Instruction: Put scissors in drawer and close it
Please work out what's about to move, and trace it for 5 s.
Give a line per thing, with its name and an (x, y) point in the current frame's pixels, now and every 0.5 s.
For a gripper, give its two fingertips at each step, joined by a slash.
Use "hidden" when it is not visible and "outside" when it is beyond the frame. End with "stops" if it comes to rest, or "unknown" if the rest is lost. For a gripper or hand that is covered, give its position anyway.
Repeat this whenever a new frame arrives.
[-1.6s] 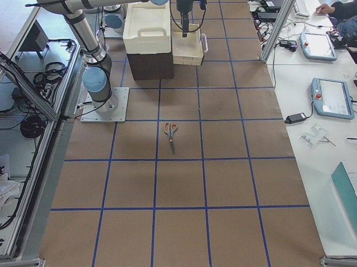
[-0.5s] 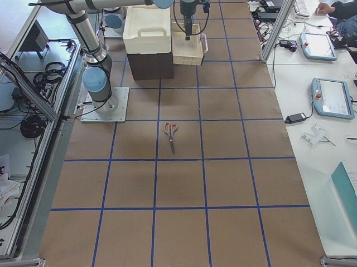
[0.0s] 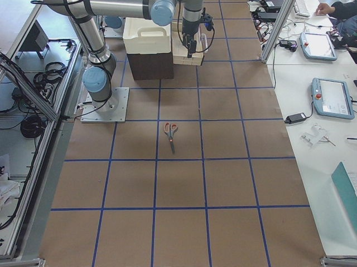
orange-handled scissors: (171, 135) (171, 135) (171, 135) (171, 135) (171, 135) (171, 135) (173, 135) (175, 135) (177, 135) (187, 103) (198, 63)
left gripper: (189, 57)/(193, 50) (185, 85)/(179, 78) (180, 113)/(165, 105) (179, 127)/(163, 125) (177, 133)/(165, 133) (174, 137)/(167, 137) (175, 137)/(170, 137) (177, 137)/(172, 137) (179, 137)/(175, 137) (189, 105)/(185, 105) (200, 65)/(196, 65)

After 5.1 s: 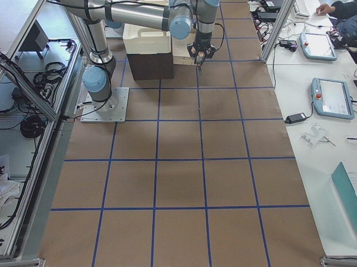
orange-handled scissors: (199, 59) (194, 51) (189, 43) (185, 38) (185, 40) (186, 42) stops
left gripper: (201, 61)/(197, 61) (196, 53)/(192, 53) (191, 45)/(187, 45) (187, 39)/(183, 39) (189, 38)/(182, 38) (193, 36)/(182, 35) (199, 32)/(182, 31) (194, 31)/(182, 28) (190, 31)/(182, 24) (186, 30)/(182, 22) (184, 31)/(182, 23)
right gripper: outside outside outside outside outside outside outside outside outside (212, 18)/(212, 14) (213, 28)/(213, 24)

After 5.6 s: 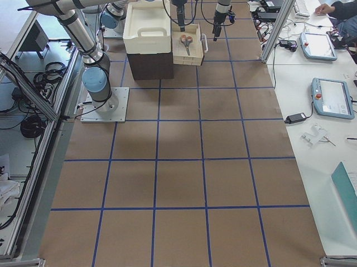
orange-handled scissors: (186, 43) (185, 43) (184, 43) (184, 42) (181, 42) (179, 42) (177, 42) (174, 41) hidden hidden hidden
wooden drawer with white handle: (187, 44) (187, 44) (186, 43) (185, 43) (182, 42) (180, 42) (178, 42) (174, 42) (170, 42) (167, 42) (166, 42)
right gripper: (215, 41)/(214, 36) (211, 40)/(211, 36) (208, 39)/(207, 35) (205, 39)/(204, 34) (202, 38)/(201, 33) (200, 38)/(199, 33) (198, 37)/(196, 33) (195, 36)/(193, 32) (191, 35)/(190, 31) (187, 35)/(186, 30) (184, 34)/(184, 29)

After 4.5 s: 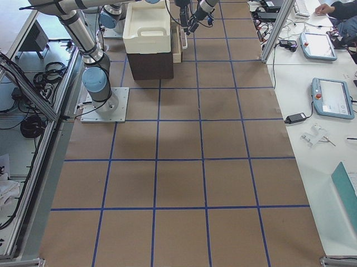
wooden drawer with white handle: (167, 42) (166, 42) (164, 42) (162, 42) (160, 42) stops
right gripper: (187, 34)/(186, 30) (184, 34)/(184, 29) (181, 33)/(181, 28) (178, 31)/(178, 27) (175, 31)/(175, 26) (176, 28)/(176, 23) (179, 24)/(179, 19) (182, 20)/(182, 16) outside outside outside

